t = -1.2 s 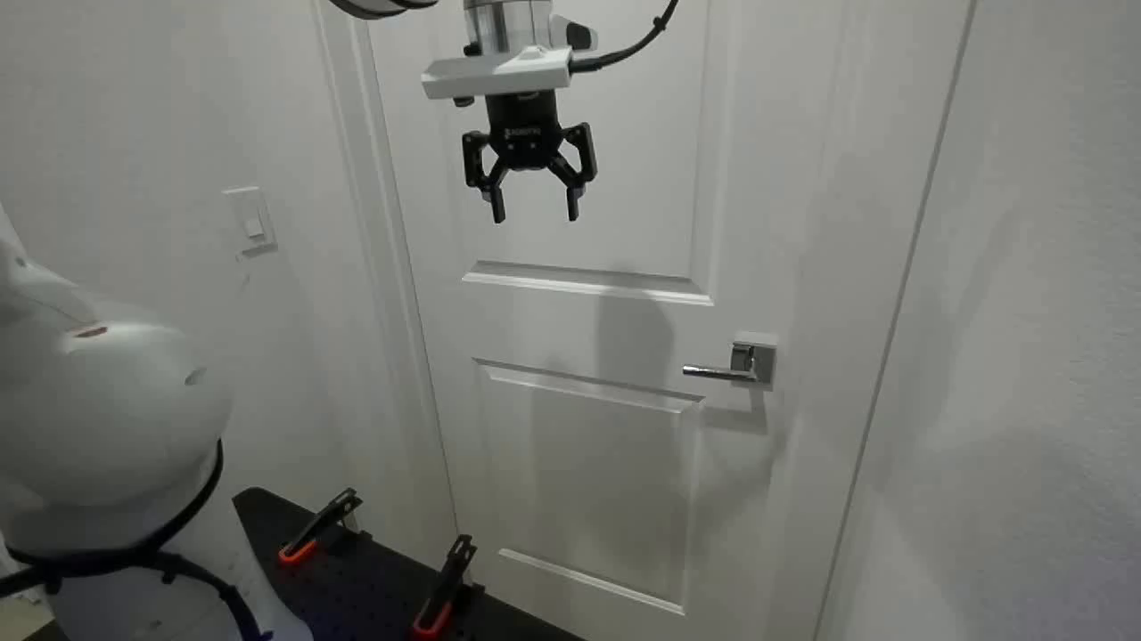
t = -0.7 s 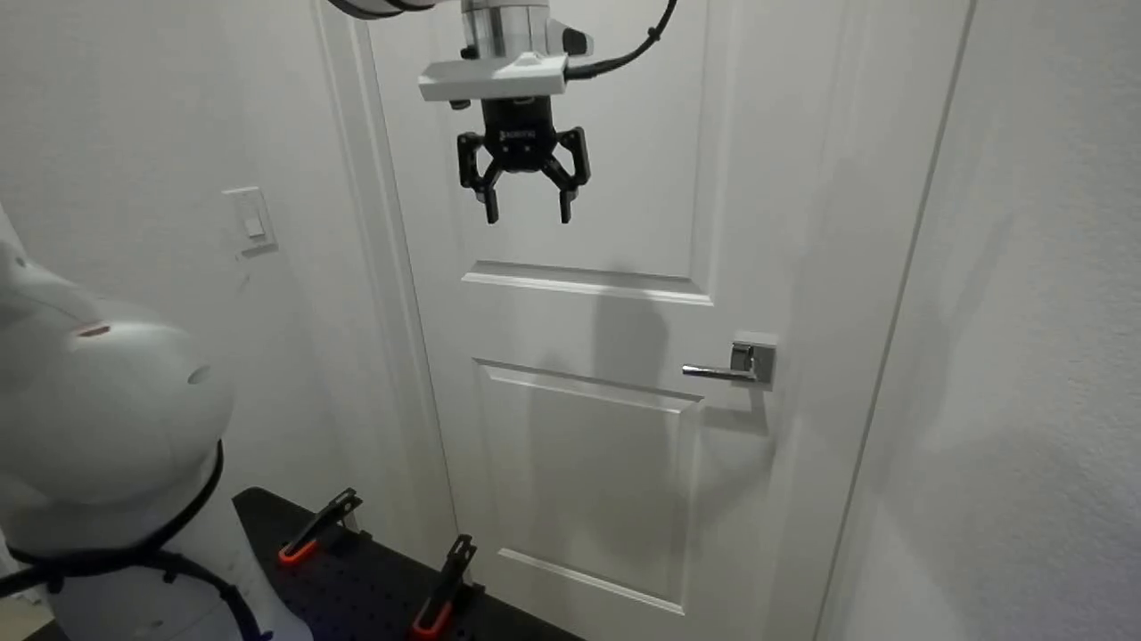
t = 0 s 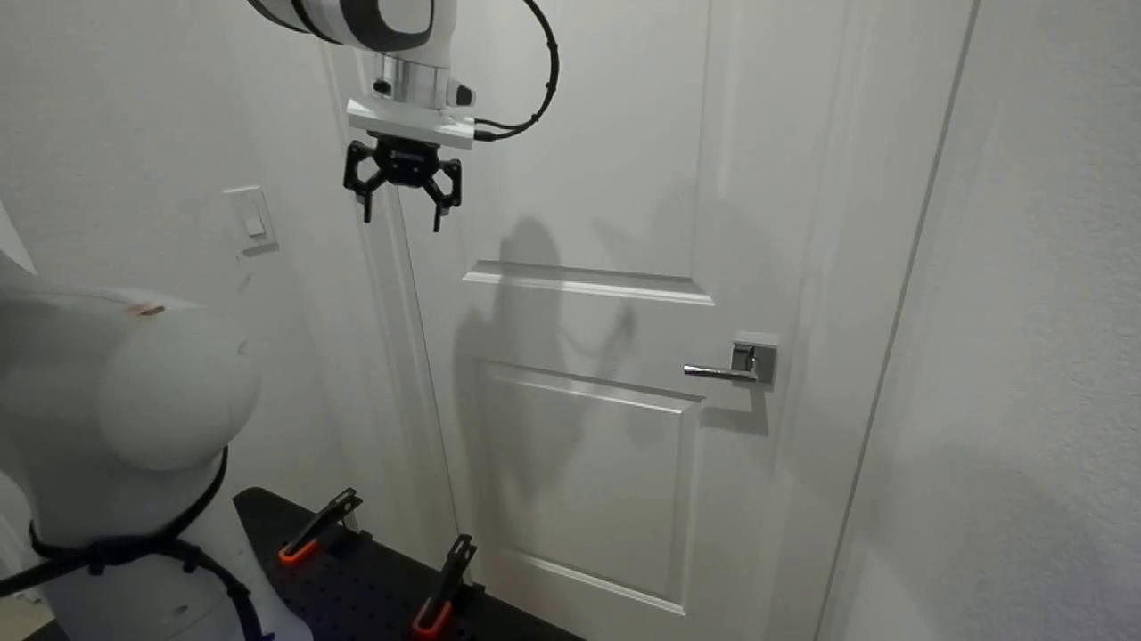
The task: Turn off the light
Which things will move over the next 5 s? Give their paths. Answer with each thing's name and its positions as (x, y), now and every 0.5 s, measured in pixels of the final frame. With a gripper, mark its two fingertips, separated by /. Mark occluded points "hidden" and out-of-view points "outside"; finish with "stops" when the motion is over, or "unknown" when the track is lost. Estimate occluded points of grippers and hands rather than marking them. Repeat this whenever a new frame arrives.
gripper: (433, 231)/(371, 223) (365, 229)/(300, 221) (338, 221)/(274, 217) (342, 205)/(283, 207) (330, 205)/(270, 207) (328, 205)/(268, 207) (323, 218)/(265, 220) (286, 225)/(233, 231) (270, 217)/(221, 231) (255, 217)/(235, 226) (257, 229)/(257, 230)

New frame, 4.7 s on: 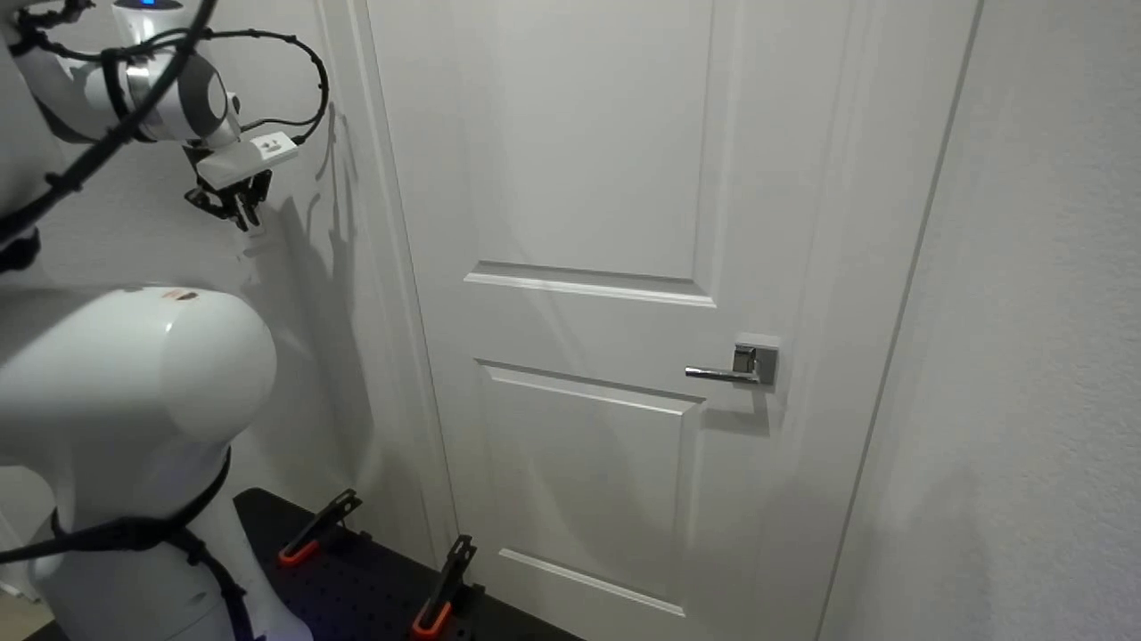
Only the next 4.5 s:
gripper: (254, 221)/(244, 227) (261, 231)/(261, 231) (268, 229)/(268, 229) (267, 225)/(267, 225) (269, 230)/(269, 230) (272, 248)/(271, 248) (253, 246)/(252, 246) (243, 220)/(243, 220) (277, 185)/(250, 180) (319, 172)/(245, 164)

